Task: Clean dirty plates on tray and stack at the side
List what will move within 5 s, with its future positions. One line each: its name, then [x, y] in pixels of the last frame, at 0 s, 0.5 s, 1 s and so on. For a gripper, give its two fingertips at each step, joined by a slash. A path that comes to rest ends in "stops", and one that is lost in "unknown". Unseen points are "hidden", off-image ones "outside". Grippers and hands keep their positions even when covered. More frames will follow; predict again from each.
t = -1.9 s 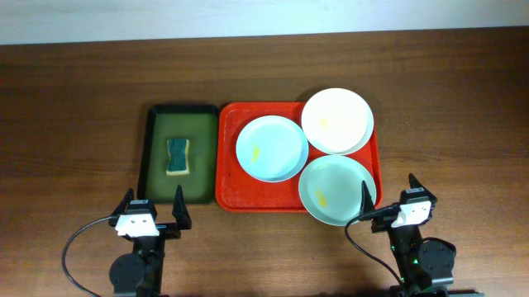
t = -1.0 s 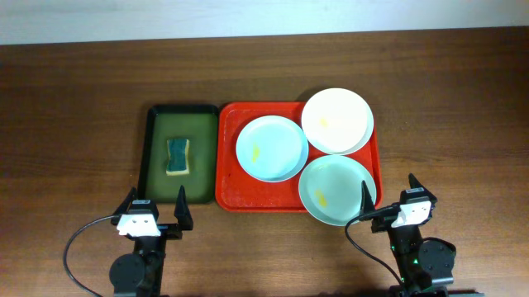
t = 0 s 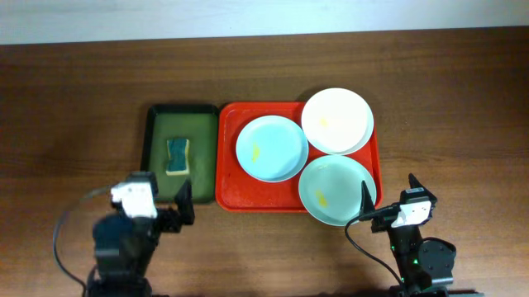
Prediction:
robot's left gripper: [144, 182]/[187, 182] [179, 158]/[180, 158] [171, 153]/[180, 151] [171, 156]/[181, 155] [170, 156]/[182, 155] [170, 156]/[181, 155] [169, 154]/[182, 152] stops
robot's right gripper: [364, 182]/[407, 176] [364, 182]/[407, 176] [364, 182]/[407, 176] [364, 182]/[407, 176] [362, 183]/[404, 176] [347, 142]/[384, 143] [314, 133]/[336, 135] [311, 142]/[318, 143] [306, 146]/[312, 147] [307, 150]/[310, 150] [301, 157]/[301, 157]

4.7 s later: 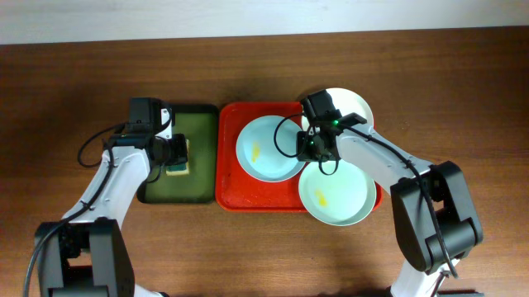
light blue plate: [272, 148] [260, 159] [261, 159] [262, 158] [263, 158] [264, 158] [265, 156] [264, 156] [259, 155] [269, 152] [266, 153]
green and yellow sponge: [178, 157] [178, 157] [178, 157] [178, 157] [179, 157] [180, 155] [178, 136] [170, 124] [177, 136] [203, 123] [246, 137]
robot's left gripper: [168, 152]/[183, 150] [168, 152]/[183, 150] [168, 152]/[183, 150] [173, 152]/[188, 151] [174, 159]/[183, 158] [175, 152]/[183, 151] [182, 151]/[182, 151] [165, 121]/[165, 121] [176, 134]/[176, 134] [201, 118]/[201, 118] [247, 132]/[247, 132]
robot's right gripper: [307, 153]/[309, 153] [291, 156]/[302, 157] [296, 154]/[299, 154] [299, 154]/[300, 154] [300, 154]/[300, 154] [300, 156]/[303, 156] [301, 155]/[302, 155] [300, 153]/[300, 153] [294, 152]/[295, 152] [304, 154]/[304, 154] [302, 155]/[302, 155]

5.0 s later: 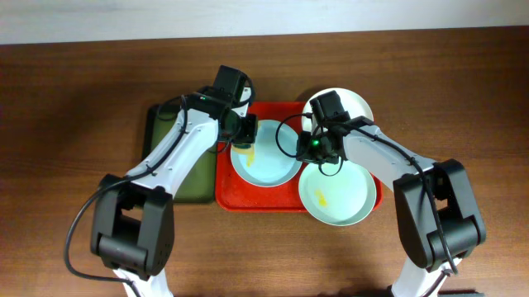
light blue plate: [266, 153] [265, 153] [264, 153] [263, 153] [262, 153] [262, 153] [257, 157] stops
green and yellow sponge: [246, 137] [246, 142] [246, 147] [246, 150] [243, 146] [242, 144] [252, 149] [262, 152] [223, 147] [182, 143] [181, 151]
robot's left gripper: [247, 132]/[247, 132] [252, 146]/[252, 146] [262, 146]/[262, 146] [248, 149]/[248, 149] [261, 151]/[261, 151] [243, 141]/[243, 141] [266, 149]/[266, 149] [248, 144]/[248, 144] [250, 135]/[250, 135] [182, 144]/[182, 144] [124, 90]/[169, 79]
robot's right gripper: [302, 155]/[302, 155] [302, 156]/[302, 156] [301, 159]/[301, 159] [298, 160]/[298, 160] [297, 160]/[297, 160] [297, 162]/[297, 162] [294, 161]/[294, 161] [292, 162]/[292, 162] [283, 159]/[297, 163] [283, 159]/[299, 163] [285, 159]/[301, 162]

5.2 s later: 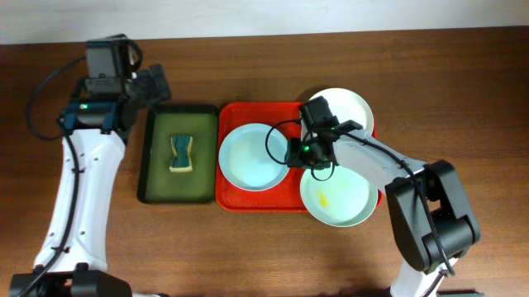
light blue plate: [255, 157] [256, 157] [260, 157] [261, 158] [261, 158] [262, 156] [256, 147] [198, 131] [173, 99] [193, 102] [247, 115]
robot's left gripper: [112, 90]/[157, 78] [78, 100]/[123, 82] stops
robot's right gripper: [286, 160]/[301, 162] [292, 160]/[298, 160] [298, 159]/[298, 159] [298, 158]/[298, 159] [298, 159]/[299, 159] [297, 158]/[301, 158] [296, 142]/[296, 142] [238, 126]/[238, 126] [207, 94]/[208, 94] [224, 102]/[225, 102] [298, 105]/[298, 105]

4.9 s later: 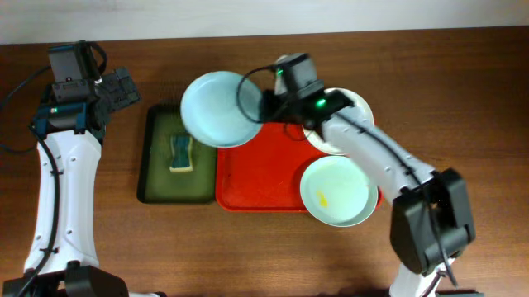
light blue plate: [222, 110] [345, 135] [418, 150] stops
pale green plate: [339, 191] [339, 191] [329, 188] [304, 178] [279, 169] [271, 165] [274, 165] [277, 165] stops
robot's left gripper: [78, 100]/[123, 82] [78, 100]/[123, 82] [78, 100]/[123, 82] [78, 100]/[123, 83] [78, 100]/[123, 83] [79, 101]/[123, 83] [79, 101]/[123, 83] [79, 101]/[123, 83] [145, 131]/[163, 126] [171, 148]/[185, 146] [171, 152]/[188, 150]
robot's right gripper: [262, 108]/[262, 108] [461, 155]/[461, 155] [436, 168]/[449, 177] [368, 185]/[380, 185] [302, 186]/[302, 186] [308, 170]/[309, 171] [305, 167]/[311, 168] [314, 170]/[314, 170] stops

